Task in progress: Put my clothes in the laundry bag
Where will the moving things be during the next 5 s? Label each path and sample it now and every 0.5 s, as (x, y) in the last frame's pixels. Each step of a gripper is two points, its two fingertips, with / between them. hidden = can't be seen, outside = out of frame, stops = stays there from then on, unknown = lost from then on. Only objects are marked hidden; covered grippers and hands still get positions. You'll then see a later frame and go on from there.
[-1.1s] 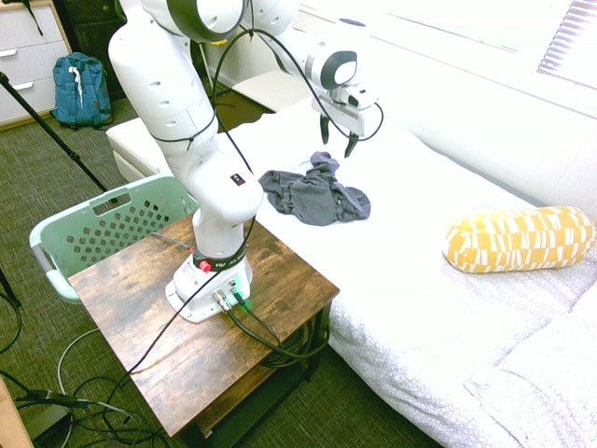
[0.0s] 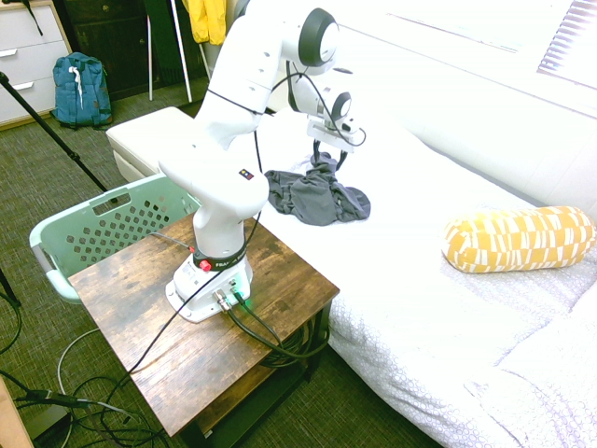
dark gray garment: (315, 193) (315, 195) (315, 195) (315, 195) (315, 195) (315, 195) (312, 189) (286, 185) (236, 188) (186, 191) (156, 205)
robot gripper: (316, 162)/(336, 170) (310, 187)/(329, 194) (306, 195)/(325, 201) (306, 195)/(321, 201) (308, 197)/(319, 201) (309, 196)/(316, 199) (301, 175)/(309, 177) (267, 162)/(276, 163) (210, 174)/(220, 174) (153, 186)/(163, 185) (122, 204)/(132, 204)

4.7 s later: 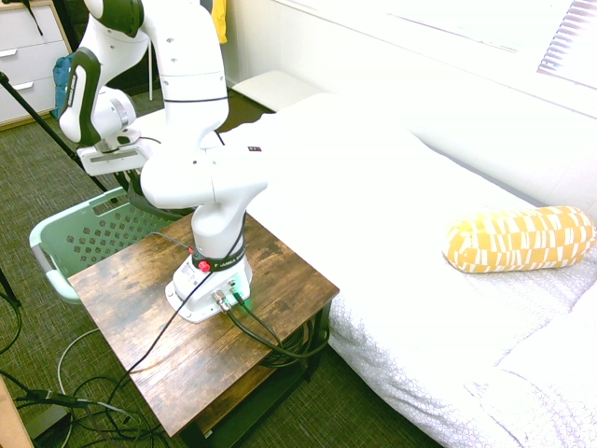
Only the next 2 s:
dark gray garment: (163, 192) (150, 215) (149, 230) hidden hidden
robot gripper: (127, 191)/(137, 190) (118, 213)/(129, 214) (119, 224)/(132, 225) (126, 221)/(143, 218) (147, 186)/(167, 182)

